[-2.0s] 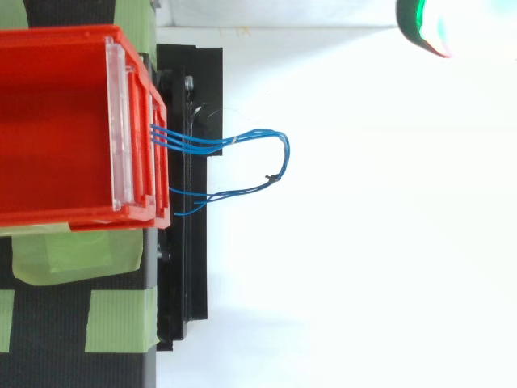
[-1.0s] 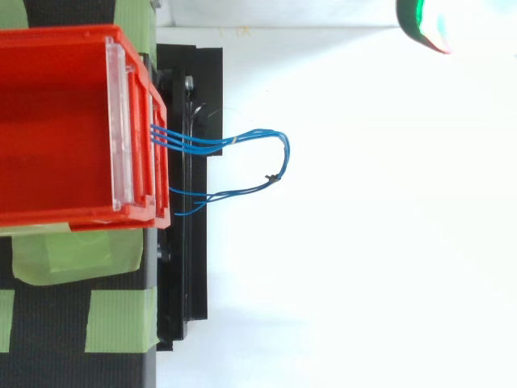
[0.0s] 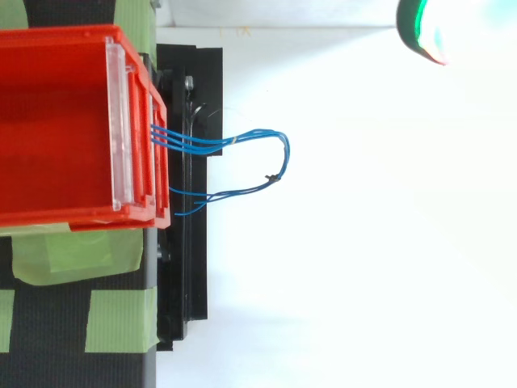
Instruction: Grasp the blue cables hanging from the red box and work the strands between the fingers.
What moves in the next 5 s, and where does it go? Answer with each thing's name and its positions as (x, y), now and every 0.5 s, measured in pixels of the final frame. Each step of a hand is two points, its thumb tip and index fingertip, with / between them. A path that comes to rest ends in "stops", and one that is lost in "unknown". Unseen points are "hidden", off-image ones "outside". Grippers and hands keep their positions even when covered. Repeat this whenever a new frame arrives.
five-fingered robot hand: (515, 121)/(426, 45) (515, 129)/(424, 52) (515, 135)/(421, 61) (515, 160)/(403, 105) (515, 147)/(398, 94) (509, 133)/(392, 81) (466, 141)/(328, 108) (436, 138)/(303, 88) (409, 153)/(297, 104) (365, 149)/(270, 102) (349, 145)/(260, 81)

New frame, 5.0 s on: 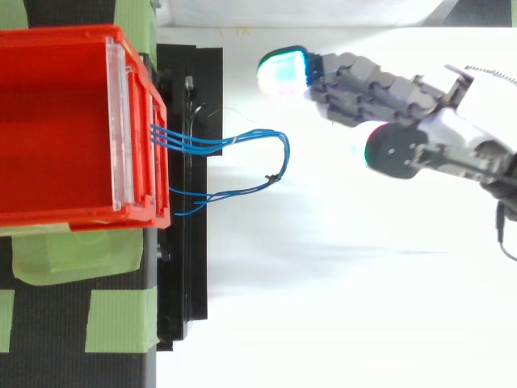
blue cable bundle: (226, 158) (226, 158) (226, 158) (226, 160) (226, 162) (225, 165) (224, 169) (225, 170) (227, 173) (229, 175) (234, 178)
five-fingered robot hand: (349, 145)/(260, 81) (275, 184)/(199, 110) (273, 197)/(195, 109) (263, 204)/(189, 117) (249, 206)/(182, 130) (243, 211)/(177, 139) (239, 219)/(170, 150) (242, 213)/(172, 148) (243, 208)/(174, 145) stops

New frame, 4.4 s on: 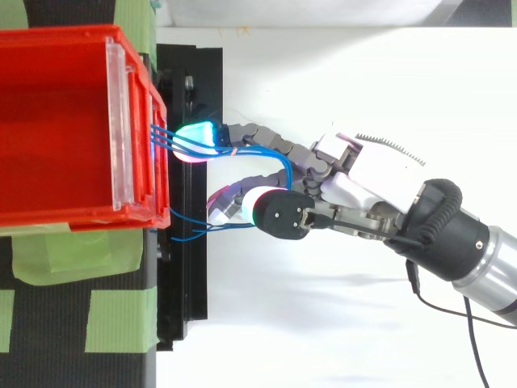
blue cable bundle: (228, 174) (233, 177) (239, 181) (244, 178) (249, 173) (250, 172) (254, 167) (256, 168) (259, 165) (259, 166) (263, 162)
five-fingered robot hand: (242, 208)/(174, 145) (242, 208)/(175, 146) (242, 209)/(176, 148) (244, 208)/(177, 148) (247, 204)/(180, 150) (249, 201)/(186, 159) (251, 196)/(189, 162) (247, 190)/(187, 162) (234, 183)/(184, 164) (226, 184)/(181, 169) (224, 175)/(177, 168)

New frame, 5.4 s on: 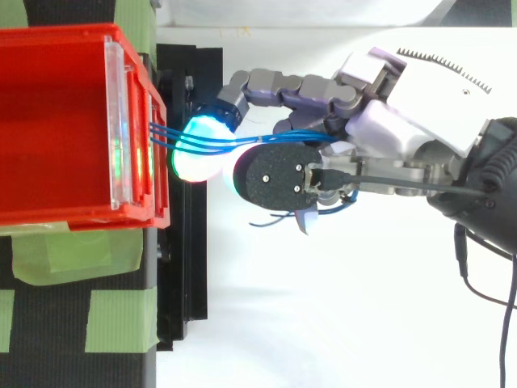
blue cable bundle: (269, 162) (269, 167) (269, 160) (269, 155) (266, 151) (265, 146) (263, 136) (264, 135) (266, 139) (267, 143) (269, 146)
five-fingered robot hand: (224, 173)/(183, 172) (218, 175)/(196, 189) (217, 167)/(201, 182) (215, 160)/(204, 176) (208, 157)/(199, 172) (201, 148)/(194, 163) (196, 136)/(185, 148) (193, 137)/(180, 145) (195, 144)/(182, 152) (196, 152)/(185, 159) (197, 158)/(187, 164)

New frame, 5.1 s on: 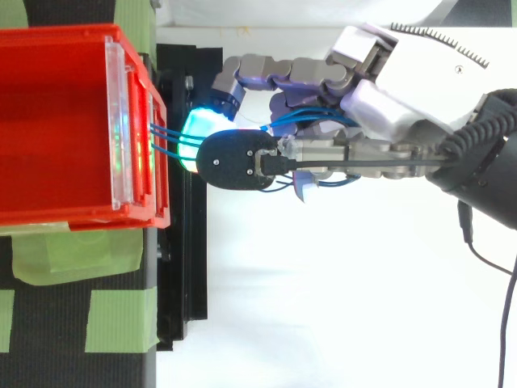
blue cable bundle: (270, 145) (270, 146) (270, 146) (270, 146) (270, 146) (270, 146) (272, 145) (275, 143) (277, 141) (287, 119) (292, 100)
five-fingered robot hand: (197, 158)/(187, 164) (198, 160)/(188, 165) (198, 160)/(188, 165) (198, 160)/(188, 165) (198, 160)/(188, 165) (198, 160)/(188, 165) (206, 163)/(198, 167) (214, 165)/(207, 169) (222, 168)/(217, 171) (234, 144)/(227, 143) (234, 123)/(227, 118)

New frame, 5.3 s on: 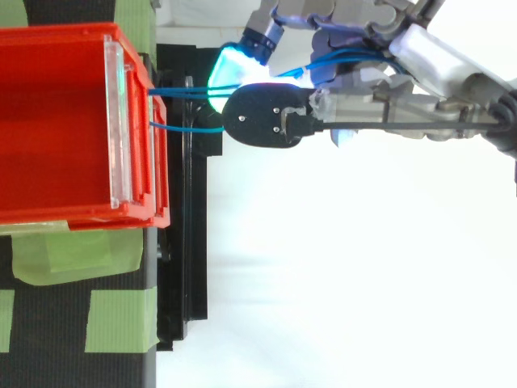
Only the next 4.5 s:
five-fingered robot hand: (224, 114)/(217, 105) (216, 108)/(208, 98) (216, 110)/(210, 103) (216, 112)/(213, 109) (217, 114)/(216, 115) (211, 112)/(207, 108) (208, 108)/(207, 101) (208, 107)/(214, 98) stops

